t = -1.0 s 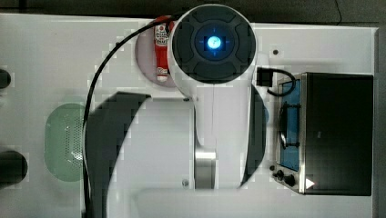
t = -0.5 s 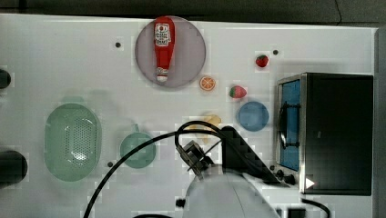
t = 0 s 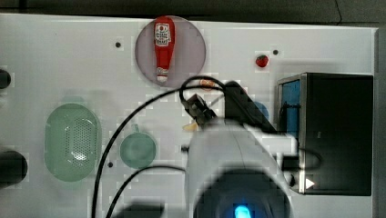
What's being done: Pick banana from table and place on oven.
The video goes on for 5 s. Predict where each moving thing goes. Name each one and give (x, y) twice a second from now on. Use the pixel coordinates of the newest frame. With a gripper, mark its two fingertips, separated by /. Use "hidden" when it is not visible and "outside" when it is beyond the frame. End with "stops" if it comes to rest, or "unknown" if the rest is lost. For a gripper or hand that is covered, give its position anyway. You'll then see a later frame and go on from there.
peeled yellow toy banana: (204, 127) (204, 127) (204, 127) hidden hidden hidden hidden (250, 103) hidden hidden (346, 143)
gripper: (229, 141)/(202, 108) (220, 140)/(203, 117) (217, 137)/(201, 116) (211, 146)/(196, 128) (206, 135)/(198, 125) (208, 132)/(202, 125) (212, 130)/(203, 119) (232, 130)/(220, 114) (298, 127)/(288, 115) (351, 159)/(337, 148) (380, 155)/(353, 134)

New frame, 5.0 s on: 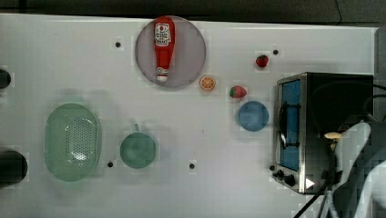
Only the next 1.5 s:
gripper: (381, 153)/(352, 131) (367, 138)/(335, 117) (285, 143)/(252, 114) (218, 159)/(181, 122)

